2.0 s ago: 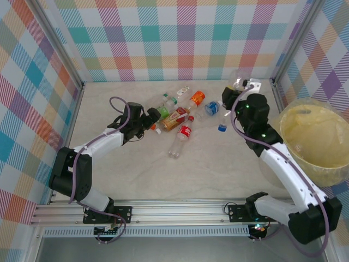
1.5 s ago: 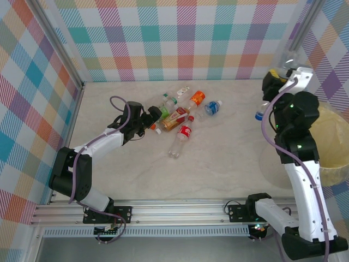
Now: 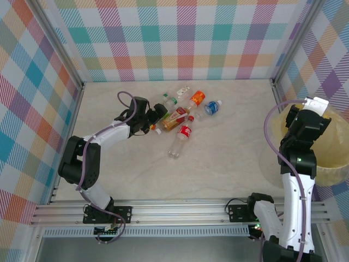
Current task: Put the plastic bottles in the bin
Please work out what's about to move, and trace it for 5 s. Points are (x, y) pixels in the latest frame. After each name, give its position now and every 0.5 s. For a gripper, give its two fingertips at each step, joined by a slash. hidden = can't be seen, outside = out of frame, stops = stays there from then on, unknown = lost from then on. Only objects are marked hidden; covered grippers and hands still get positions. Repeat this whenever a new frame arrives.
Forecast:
clear cola bottle with red label and cap: (182, 138) (182, 138) (182, 138) (182, 138) (182, 138) (182, 138) (182, 137) (186, 128) (196, 115) (204, 109) (207, 108)
robot's left gripper: (153, 124)/(165, 112) (153, 124)/(165, 112) (152, 124)/(164, 112) (150, 127)/(164, 117) (168, 132)/(187, 135) (168, 145)/(183, 150) (171, 146)/(181, 149) (174, 143)/(184, 146) (188, 127)/(196, 128) (199, 123)/(204, 125) (200, 123)/(205, 125)
robot's right gripper: (303, 108)/(322, 115) (285, 101)/(309, 108) (245, 91)/(267, 93) (217, 92)/(237, 93) (214, 100)/(232, 104) (215, 101)/(233, 105) (218, 100)/(237, 106) (218, 101)/(236, 107) (205, 100)/(220, 106) (201, 100)/(213, 107) (203, 100)/(210, 104)

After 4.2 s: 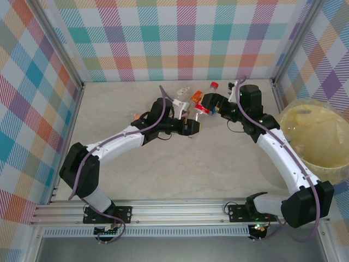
clear cola bottle with red label and cap: (202, 110) (205, 109) (210, 107) (227, 103) (256, 94) (285, 86) (317, 88) hidden hidden hidden hidden
robot's left gripper: (194, 125)/(201, 127) (200, 123)/(205, 124) (200, 123)/(206, 124) (192, 115)/(202, 117) (172, 111)/(186, 109) (164, 114)/(179, 109) (163, 116)/(178, 111) (164, 116)/(179, 110) (165, 117)/(180, 111) stops
robot's right gripper: (203, 99)/(216, 106) (202, 100)/(211, 105) (204, 99)/(211, 104) (216, 97)/(225, 100) (239, 86)/(251, 89) (281, 77)/(294, 82) (315, 77)/(332, 84) (343, 116)/outside (332, 134)/outside (332, 132)/outside (317, 121)/(341, 139)

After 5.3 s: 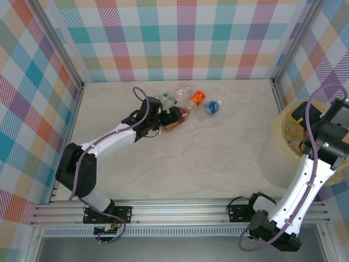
blue-label bottle with white cap: (208, 110) (208, 110) (208, 110) (208, 110) (208, 110) (208, 110) (208, 111) (216, 102) (230, 86) (254, 82) (293, 95)
robot's left gripper: (162, 120)/(178, 113) (154, 122)/(170, 113) (143, 124)/(159, 115) (138, 128)/(153, 118) (134, 131)/(149, 122) (134, 132)/(149, 122) (134, 134)/(149, 124) (138, 134)/(152, 124) (142, 133)/(156, 124) (145, 131)/(158, 120) (149, 127)/(162, 117)
robot's right gripper: (304, 110)/(326, 128) (245, 90)/(262, 97) (203, 94)/(221, 97) (198, 94)/(214, 102) (202, 98)/(215, 108) (203, 105)/(214, 114) (203, 109)/(212, 116) (207, 106)/(216, 111) (210, 87)/(220, 90) (251, 78)/(263, 81) (288, 91)/(302, 98)

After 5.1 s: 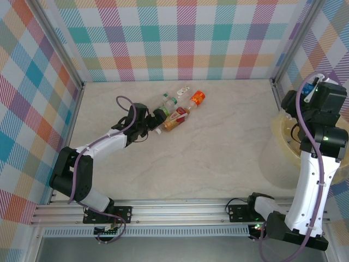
blue-label bottle with white cap: (301, 97) hidden hidden hidden hidden (318, 161) stops
robot's left gripper: (149, 126)/(163, 116) (150, 125)/(164, 114) (151, 124)/(165, 114) (151, 126)/(165, 115) (150, 126)/(164, 115) (144, 128)/(159, 118) (128, 122)/(145, 114) (132, 116)/(149, 113) (124, 120)/(139, 110) (127, 121)/(136, 110) (129, 123)/(135, 115)
robot's right gripper: (293, 96)/(307, 103) (322, 131)/(340, 142) (325, 132)/outside (297, 109)/(319, 126) (255, 93)/(272, 102) (210, 94)/(228, 96) (198, 95)/(217, 98) (199, 95)/(217, 99) (198, 96)/(216, 100) stops

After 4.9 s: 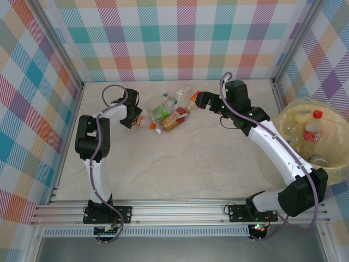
small clear bottle with orange cap and label: (141, 121) (150, 111) (164, 103) (178, 99) (181, 99) (222, 96) (263, 93) (287, 91) hidden hidden hidden
robot's left gripper: (129, 123)/(135, 114) (130, 110)/(137, 103) (167, 99)/(176, 96) (179, 92)/(187, 90) (182, 93)/(189, 90) (178, 93)/(191, 88) (153, 96)/(169, 89) (146, 103)/(162, 95) (147, 108)/(163, 99) (147, 111)/(163, 103) (148, 114)/(165, 111)
robot's right gripper: (199, 98)/(217, 102) (193, 102)/(209, 105) (183, 107)/(196, 111) (174, 110)/(184, 110) (176, 109)/(183, 109) (188, 111)/(196, 111) (247, 89)/(259, 91) (299, 108)/(313, 115) (297, 119)/(321, 129) (288, 110)/(313, 123) (240, 97)/(258, 102)

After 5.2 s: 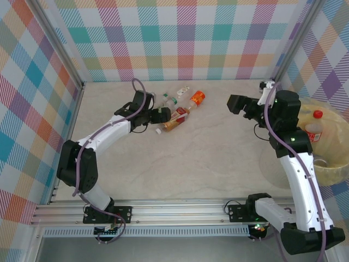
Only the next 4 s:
amber bottle with red and gold label: (176, 118) (176, 118) (176, 118) (178, 118) (179, 118) (179, 117) (181, 109) (186, 104) (189, 104)
robot's left gripper: (149, 117)/(167, 115) (152, 124)/(169, 125) (161, 121)/(177, 123) (163, 121)/(179, 124) (166, 124)/(181, 129) (168, 125)/(178, 129) (171, 118)/(182, 120) (177, 110)/(187, 113) (183, 113)/(193, 117)
robot's right gripper: (230, 97)/(249, 99) (224, 98)/(241, 101) (225, 98)/(243, 101) (225, 98)/(243, 101) (226, 98)/(245, 101) (224, 101)/(241, 104) (217, 98)/(233, 103) (196, 97)/(207, 105) (188, 94)/(198, 101)

